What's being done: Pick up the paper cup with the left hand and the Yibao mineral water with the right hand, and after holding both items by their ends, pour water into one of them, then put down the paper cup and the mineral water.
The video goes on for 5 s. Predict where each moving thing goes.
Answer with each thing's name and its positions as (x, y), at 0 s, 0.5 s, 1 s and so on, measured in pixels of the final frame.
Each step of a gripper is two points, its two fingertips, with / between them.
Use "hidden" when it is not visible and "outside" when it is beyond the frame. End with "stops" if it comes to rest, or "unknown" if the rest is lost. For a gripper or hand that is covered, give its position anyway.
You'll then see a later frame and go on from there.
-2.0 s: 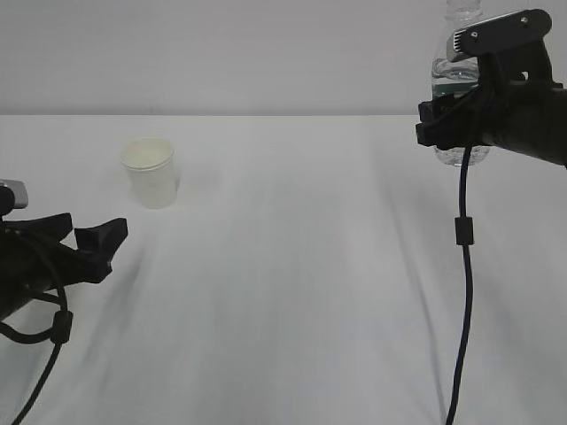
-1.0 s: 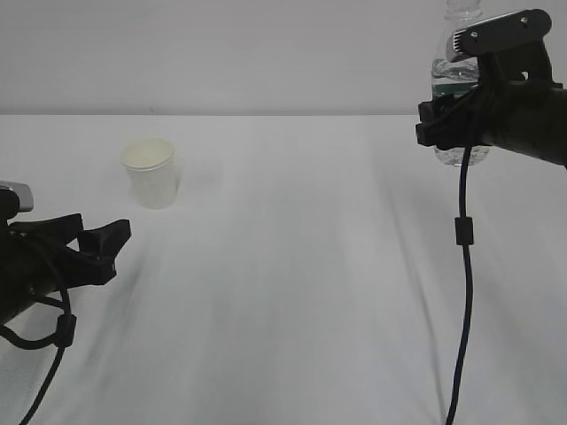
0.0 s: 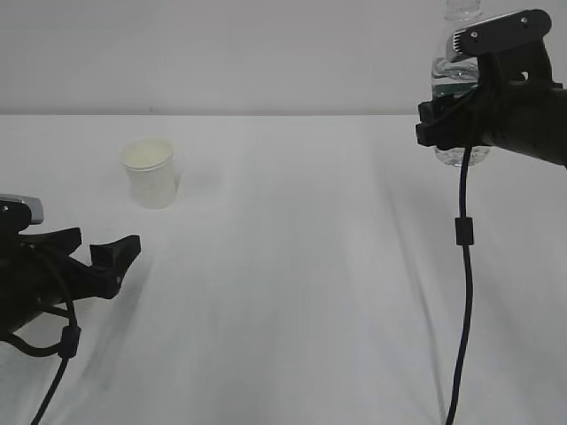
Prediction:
robot's left gripper: (84, 238)/(134, 243) (107, 226)/(154, 231) (115, 210)/(161, 214) (120, 206)/(165, 208) (130, 201)/(173, 204) (116, 196)/(159, 198) (122, 195)/(163, 198) (130, 182)/(170, 185) (138, 186)/(176, 190) (143, 183)/(180, 187) (146, 175)/(182, 178)

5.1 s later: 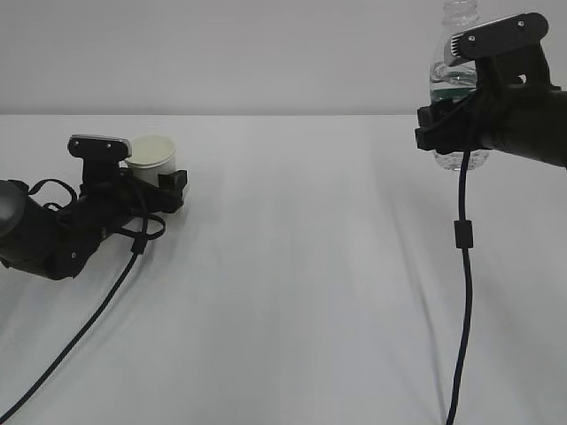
white paper cup: (153, 170) (154, 170) (154, 170) (155, 168) (152, 165) (149, 151) (161, 148) (205, 164) (230, 166) (232, 149) (252, 164)
clear water bottle with green label: (460, 94) (459, 96) (458, 97) (458, 97) (458, 97) (458, 97) (459, 93) (466, 78) (455, 67) (442, 64) (427, 72)
robot's left gripper: (147, 174)/(182, 177) (149, 173)/(184, 176) (150, 174)/(184, 177) (153, 175)/(180, 177) (147, 172)/(174, 175) (139, 162)/(166, 167) (164, 149)/(189, 157) (212, 162)/(230, 175) (248, 170)/(265, 188) (246, 148)/(264, 167) (269, 167)/(286, 189)
robot's right gripper: (424, 117)/(463, 104) (423, 122)/(462, 108) (423, 123)/(461, 109) (423, 123)/(461, 109) (423, 123)/(461, 109) (423, 123)/(461, 109) (422, 123)/(460, 108) (429, 107)/(469, 91) (415, 104)/(454, 83) (408, 94)/(447, 71) (388, 105)/(425, 76)

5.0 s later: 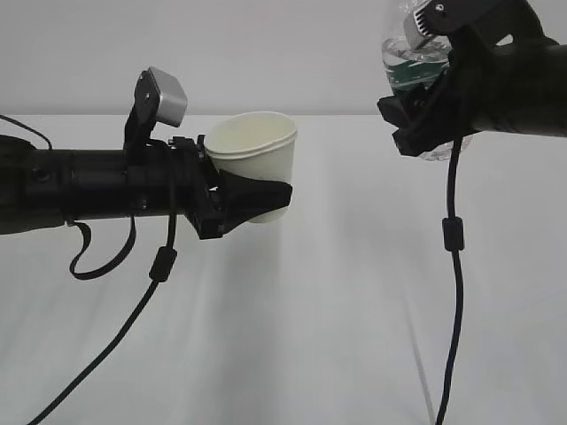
white paper cup: (253, 166) (280, 181) (299, 171) (308, 178) (314, 177) (317, 169) (319, 171) (320, 179) (321, 186) (322, 189) (322, 193)
clear water bottle with green label: (425, 73) (423, 80) (420, 85) (419, 87) (419, 91) (421, 94) (423, 96) (426, 98) (428, 101) (430, 102) (432, 103)
robot's left gripper: (270, 168)/(287, 190) (297, 184)/(314, 209) (314, 176)/(332, 203) (319, 180)/(337, 208) (331, 171)/(350, 200) (332, 171)/(350, 200) (332, 176)/(350, 205) (333, 182)/(350, 213) (334, 188)/(349, 220) (336, 189)/(351, 221) (336, 193)/(350, 226)
robot's right gripper: (388, 106)/(424, 76) (389, 111)/(423, 77) (392, 120)/(421, 79) (394, 123)/(417, 78) (395, 124)/(415, 77) (397, 126)/(412, 77) (397, 126)/(407, 75) (398, 127)/(404, 75) (398, 128)/(400, 75) (398, 128)/(396, 76) (398, 128)/(394, 76)

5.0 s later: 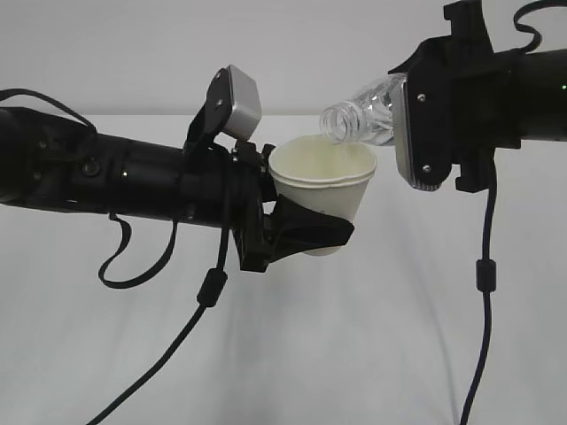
robot's left gripper: (336, 194)/(350, 227) (338, 201)/(351, 235) (339, 202)/(351, 237) (339, 202)/(352, 237) (340, 202)/(352, 237) (340, 202)/(352, 237) (342, 202)/(354, 236) (342, 201)/(355, 236) (343, 201)/(355, 235) (343, 204)/(355, 238) (341, 205)/(353, 239)
robot's right gripper: (398, 128)/(393, 76) (400, 129)/(391, 78) (401, 128)/(391, 78) (401, 127)/(392, 77) (402, 125)/(393, 78) (402, 125)/(394, 78) (404, 121)/(396, 73) (406, 118)/(398, 69) stops

